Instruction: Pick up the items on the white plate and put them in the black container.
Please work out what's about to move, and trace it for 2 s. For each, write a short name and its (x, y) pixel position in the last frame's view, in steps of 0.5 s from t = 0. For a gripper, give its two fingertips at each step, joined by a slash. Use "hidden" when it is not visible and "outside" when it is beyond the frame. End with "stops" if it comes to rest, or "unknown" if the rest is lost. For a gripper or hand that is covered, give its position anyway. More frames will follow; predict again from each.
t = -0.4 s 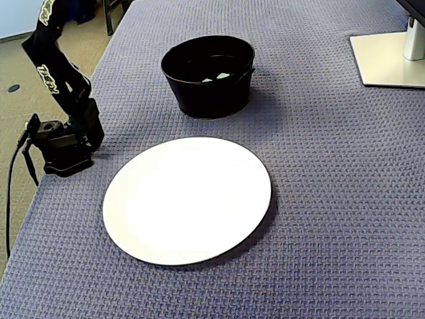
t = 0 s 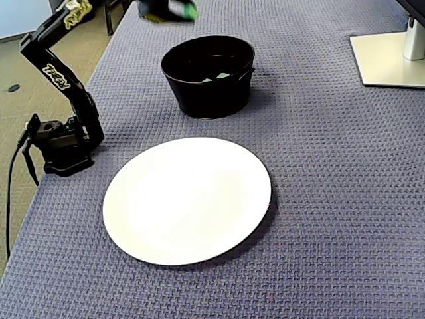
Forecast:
gripper: (195, 26)/(195, 24) (195, 79)/(202, 65) outside (145, 79)/(145, 79) (133, 149)/(133, 149)

